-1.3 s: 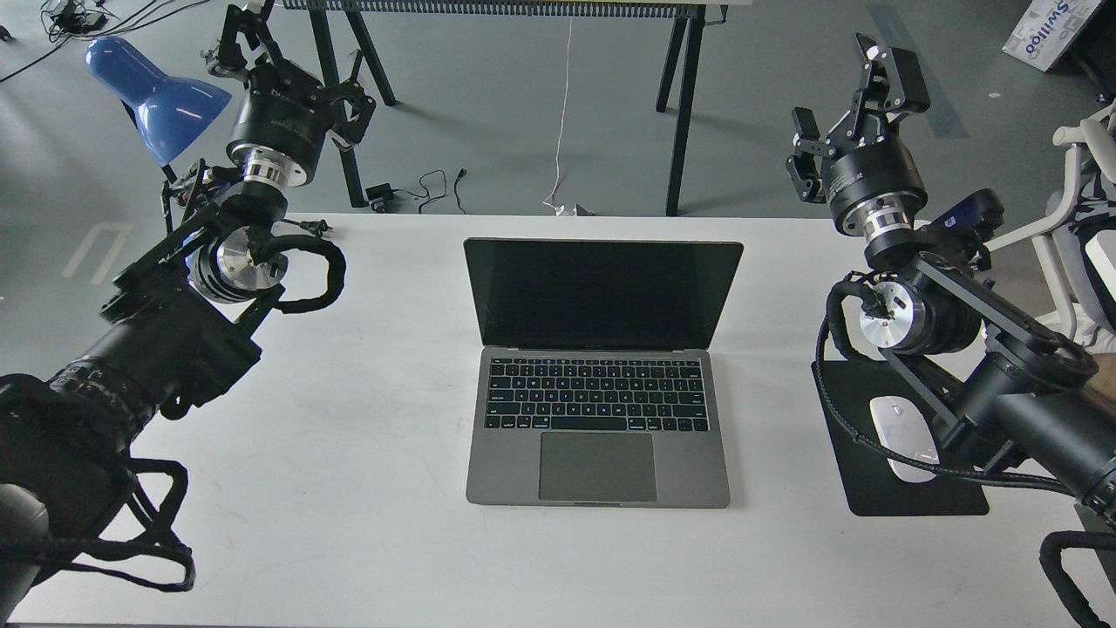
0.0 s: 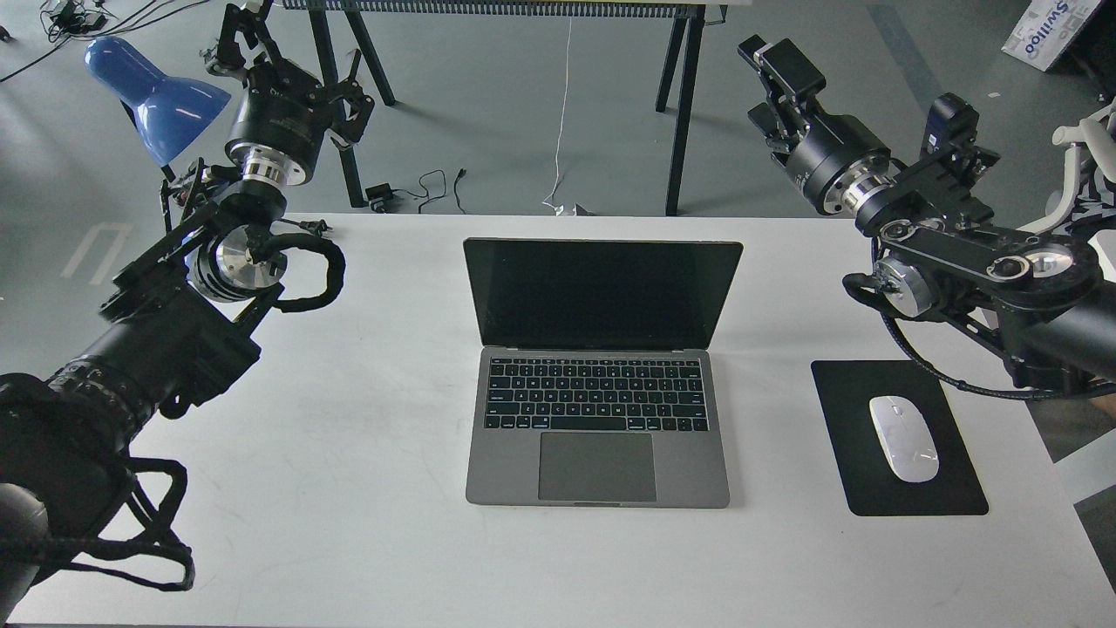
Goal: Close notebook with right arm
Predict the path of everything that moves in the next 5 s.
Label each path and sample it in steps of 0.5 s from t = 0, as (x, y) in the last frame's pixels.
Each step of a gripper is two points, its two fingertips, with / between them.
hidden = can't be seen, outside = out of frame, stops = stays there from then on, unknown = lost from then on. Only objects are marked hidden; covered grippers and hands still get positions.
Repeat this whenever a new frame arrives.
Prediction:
grey laptop: (600, 372) (600, 372) (600, 372) (600, 379) (600, 387) (600, 395) (599, 409) (598, 426) stops
robot's right gripper: (745, 48)/(754, 108) (701, 134)/(728, 178) (674, 160)/(705, 200) (647, 185)/(680, 220) (650, 236)/(687, 263) (663, 254)/(702, 277) (649, 299)/(689, 316) (615, 385)/(655, 399) (626, 456)/(666, 472) (631, 481)/(671, 496) (629, 402)/(668, 416)

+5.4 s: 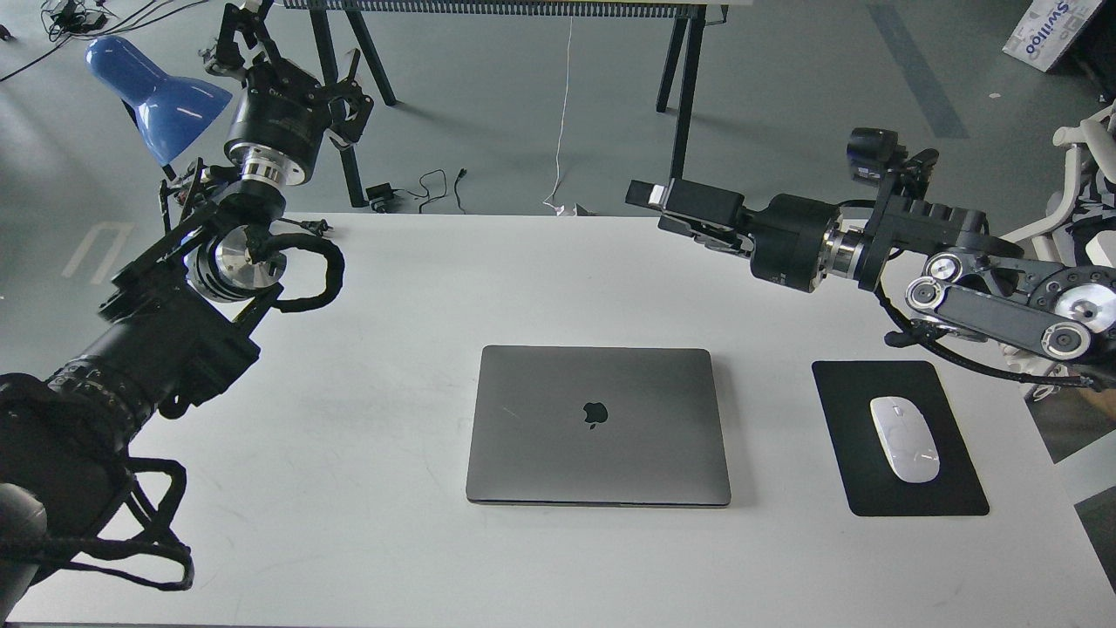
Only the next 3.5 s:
robot's right gripper: (626, 206)/(657, 231) outside/(733, 66) outside/(758, 54) outside/(755, 70) outside/(745, 72) (790, 1)/(739, 75) (796, 20)/(746, 92) (797, 18)/(747, 90)

